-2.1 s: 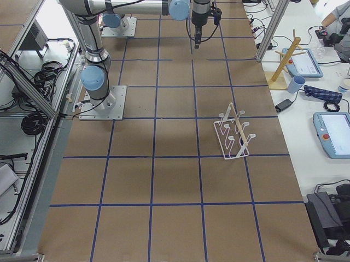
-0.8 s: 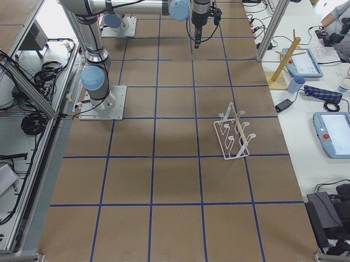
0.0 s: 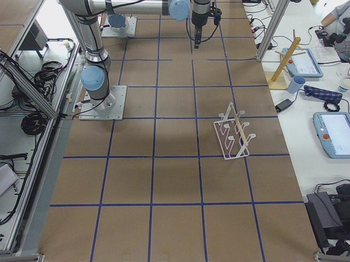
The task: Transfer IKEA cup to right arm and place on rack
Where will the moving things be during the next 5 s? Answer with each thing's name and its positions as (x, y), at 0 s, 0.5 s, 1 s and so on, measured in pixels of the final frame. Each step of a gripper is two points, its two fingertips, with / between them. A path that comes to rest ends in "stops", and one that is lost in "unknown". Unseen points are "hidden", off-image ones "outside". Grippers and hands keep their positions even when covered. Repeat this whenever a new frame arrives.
robot's left gripper: outside outside outside outside outside outside outside/(180, 1) (183, 0)/(180, 2) (182, 2)/(182, 2) outside outside

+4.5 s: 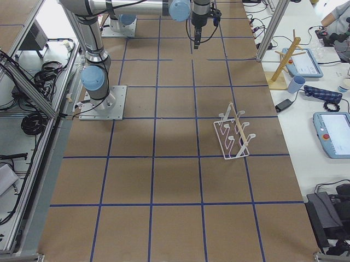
robot's left gripper: outside outside outside outside (189, 0)/outside (189, 6)/(189, 5) (183, 1)/(183, 0) outside outside outside outside
robot's right gripper: (197, 38)/(196, 49) (197, 38)/(197, 49) (200, 34)/(198, 48) (197, 19)/(196, 37) outside/(188, 18) outside/(188, 10) outside/(197, 8) outside/(203, 2) outside outside outside

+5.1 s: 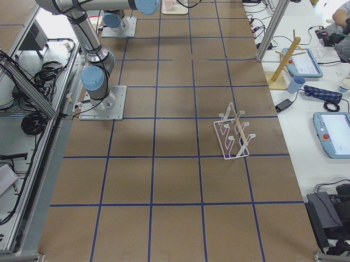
robot's right gripper: outside outside outside outside outside outside outside/(184, 2) (181, 21)/(192, 27) (191, 56)/(203, 61) (207, 88)/(219, 91) (212, 103)/(224, 106)

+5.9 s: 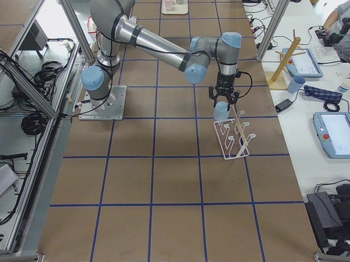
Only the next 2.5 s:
light blue cup: (221, 111) (221, 118) stops
robot's right gripper: (216, 108)/(228, 111) (217, 107)/(234, 111) (221, 103)/(238, 107) (216, 71)/(227, 80) (207, 41)/(209, 52) (201, 35)/(199, 46)

